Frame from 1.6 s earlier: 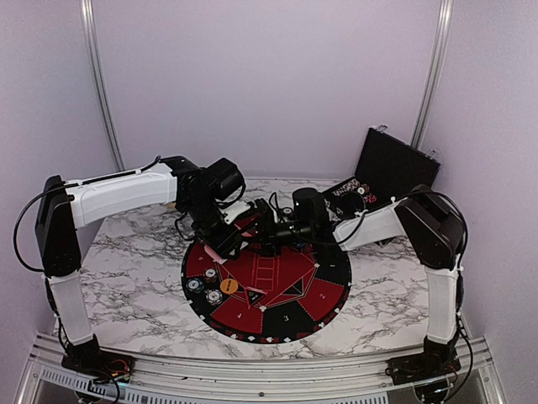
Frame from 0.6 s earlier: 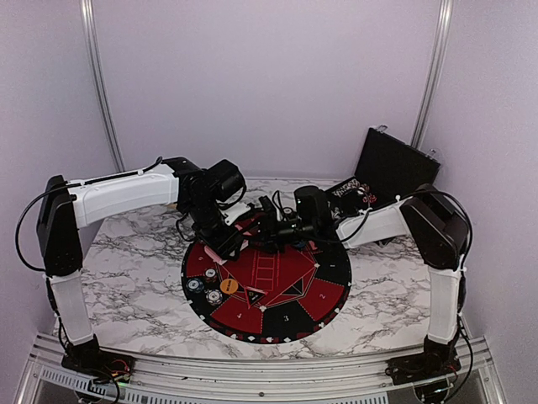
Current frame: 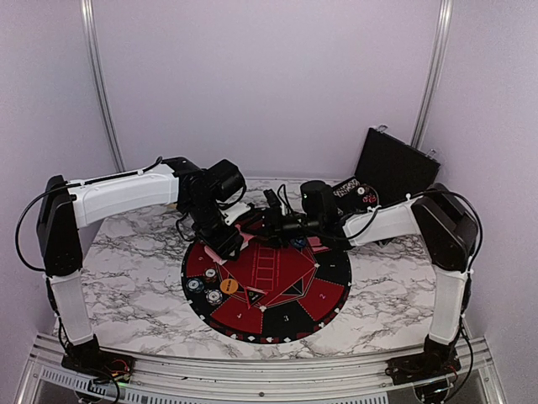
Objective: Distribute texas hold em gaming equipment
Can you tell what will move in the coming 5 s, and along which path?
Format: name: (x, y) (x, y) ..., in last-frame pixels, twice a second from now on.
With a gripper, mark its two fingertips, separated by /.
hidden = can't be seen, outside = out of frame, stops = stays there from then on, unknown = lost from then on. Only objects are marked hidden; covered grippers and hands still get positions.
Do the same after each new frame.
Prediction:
deck of red-backed cards: (225, 248) (225, 248) (225, 248) (225, 248) (225, 248) (221, 251) (215, 250) (211, 249) (208, 247) stops
red-backed playing card: (234, 240) (233, 240) (233, 240) (233, 240) (240, 235) (253, 227) (268, 243) (259, 271) (241, 304) (234, 320) (233, 321)
red-backed playing card: hidden hidden hidden hidden hidden (223, 248) (217, 248) (213, 246) (209, 245) stops
left gripper: (235, 252)/(230, 258) (235, 252)/(230, 258) (235, 252)/(230, 258) (235, 252)/(230, 258) (235, 252)/(230, 258) (230, 255)/(226, 262) (224, 254)/(220, 261) (220, 253)/(216, 259) (216, 251)/(212, 258) stops
right gripper: (241, 230)/(250, 241) (244, 231)/(250, 239) (246, 232)/(250, 238) (248, 233)/(251, 236) (255, 227)/(257, 229) (269, 218)/(270, 222) (284, 234)/(286, 236) (272, 260)/(274, 263) (253, 290)/(255, 293) (242, 302)/(246, 306) (237, 299)/(246, 305)

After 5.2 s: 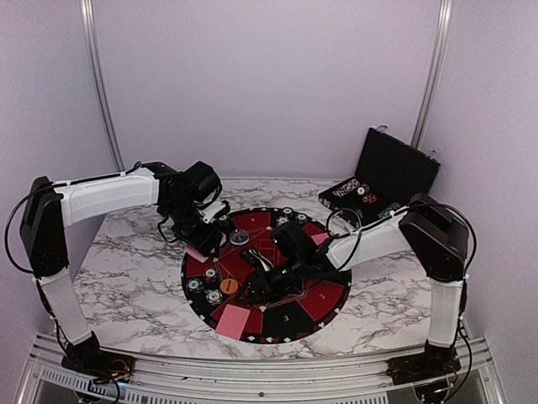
deck of red-backed cards: (206, 247) (210, 249) (213, 251) (219, 252) stops
red-backed playing card: (208, 244) (211, 246) (215, 248) (221, 250) (224, 251) (225, 251) (225, 251) (226, 249) (230, 246) stops
left gripper: (214, 250)/(210, 257) (218, 252)/(214, 259) (222, 254)/(218, 261) (228, 255)/(224, 262) stops
right gripper: (235, 298)/(245, 304) (241, 269)/(252, 280) (247, 240)/(258, 256) (242, 234)/(252, 250) (237, 234)/(247, 250) (234, 238)/(242, 254) (232, 241)/(240, 256) (233, 237)/(241, 253) (237, 233)/(246, 245) stops

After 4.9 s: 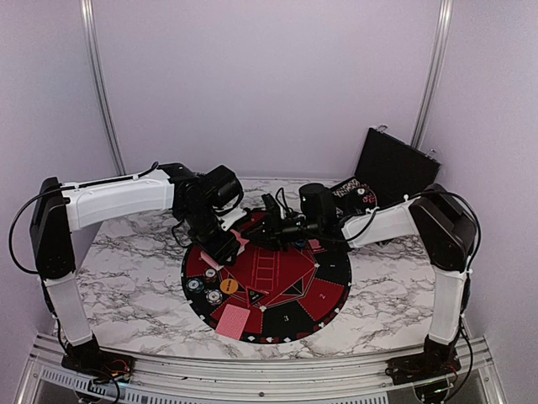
deck of red-backed cards: (222, 253) (222, 253) (222, 253) (221, 254) (217, 256) (214, 255) (209, 254) (199, 251) (194, 251) (189, 252) (189, 253)
red-backed playing card: (230, 245) (230, 245) (230, 245) (232, 241) (235, 238) (241, 232) (248, 227) (255, 226) (258, 225) (259, 224) (258, 220)
red-backed playing card: hidden hidden hidden hidden hidden (214, 252) (210, 252) (201, 248) (195, 249) (190, 250) (190, 251)
left gripper: (231, 257)/(227, 263) (231, 257)/(227, 263) (231, 257)/(227, 263) (230, 257)/(226, 264) (227, 259)/(222, 266) (223, 259)/(219, 265) (217, 258)/(213, 264) (208, 254)/(203, 260) (202, 254)/(197, 260) (197, 255)/(193, 262) (197, 256)/(192, 263)
right gripper: (240, 235)/(247, 242) (240, 236)/(246, 242) (240, 237)/(244, 241) (244, 233)/(247, 236) (248, 227)/(250, 230) (254, 222)/(256, 225) (261, 219)/(263, 221) (268, 217)/(270, 220) (270, 216)/(272, 219) (271, 215)/(272, 217) (269, 211)/(271, 214)

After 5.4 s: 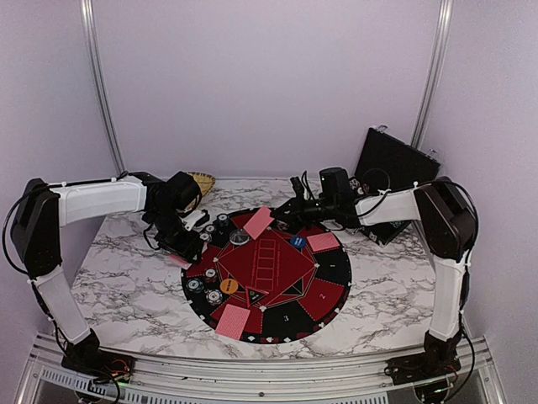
deck of red-backed cards: (188, 253) (188, 253) (188, 253) (188, 254) (187, 254) (186, 253) (186, 253) (186, 253) (186, 253) (189, 251) (200, 252)
red-backed playing card: (259, 222) (259, 219) (258, 218) (257, 216) (256, 211) (251, 204) (248, 206) (250, 209) (248, 212) (245, 216) (245, 216)
red-backed playing card: (189, 251) (189, 251) (189, 251) (189, 251) (187, 252) (187, 251) (187, 251) (187, 251) (187, 250) (190, 248) (201, 250)
left gripper: (196, 256)/(192, 263) (196, 256)/(192, 263) (196, 256)/(192, 263) (195, 256)/(191, 263) (194, 257)/(190, 263) (193, 256)/(189, 263) (193, 256)/(189, 263) (194, 256)/(189, 263) (195, 255)/(190, 262) (197, 254)/(193, 260) (208, 255)/(204, 262)
right gripper: (270, 214)/(272, 216) (270, 210)/(271, 213) (269, 209)/(271, 211) (268, 207)/(270, 209) (267, 203)/(268, 205) (260, 195)/(262, 198) (256, 197)/(258, 200) (254, 199)/(256, 202) (249, 204)/(252, 207) (246, 209)/(250, 213) (252, 217)/(259, 225)

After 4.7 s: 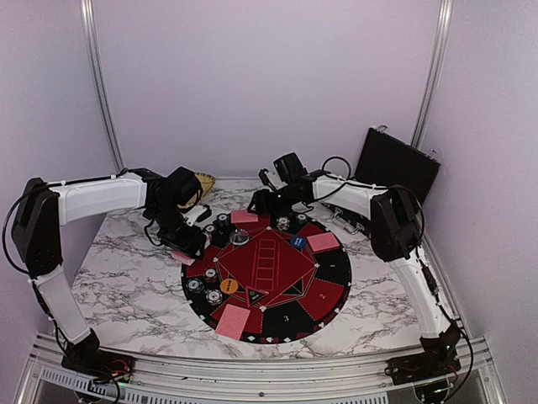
deck of red-backed cards: (191, 250) (204, 253) (215, 256) (218, 254) stops
red-backed playing card: (192, 247) (205, 251) (217, 253) (220, 251) (221, 250) (221, 249) (221, 248) (222, 247) (226, 244) stops
left gripper: (199, 252)/(195, 259) (213, 256)/(209, 263) (224, 259)/(220, 266) stops
right gripper: (247, 208)/(253, 213) (254, 221)/(262, 231) (247, 227)/(258, 240) (237, 232)/(248, 246) (232, 236)/(241, 251) (228, 240)/(237, 254) (229, 239)/(237, 253) (231, 237)/(239, 250) (236, 234)/(243, 244) stops

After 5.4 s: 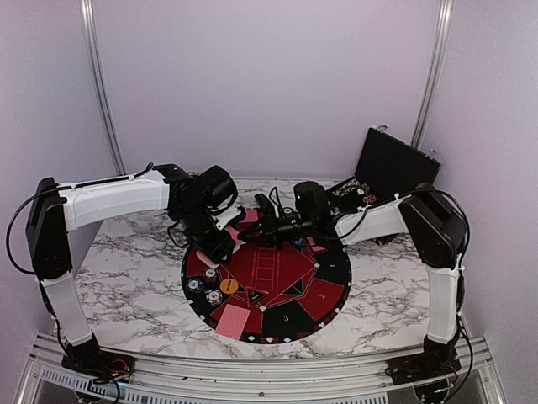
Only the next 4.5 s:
red-backed playing card: (227, 242) (238, 235) (262, 228) (303, 227) (330, 232) (327, 236) (325, 235) (323, 237) stops
right gripper: (237, 237)/(240, 240) (250, 229)/(252, 232) (275, 222)/(277, 224) (316, 221)/(318, 224) (341, 229)/(343, 231) (339, 232)/(341, 235) (336, 228)/(340, 232) (332, 228)/(340, 236) (321, 225)/(330, 235) (304, 219)/(312, 232)

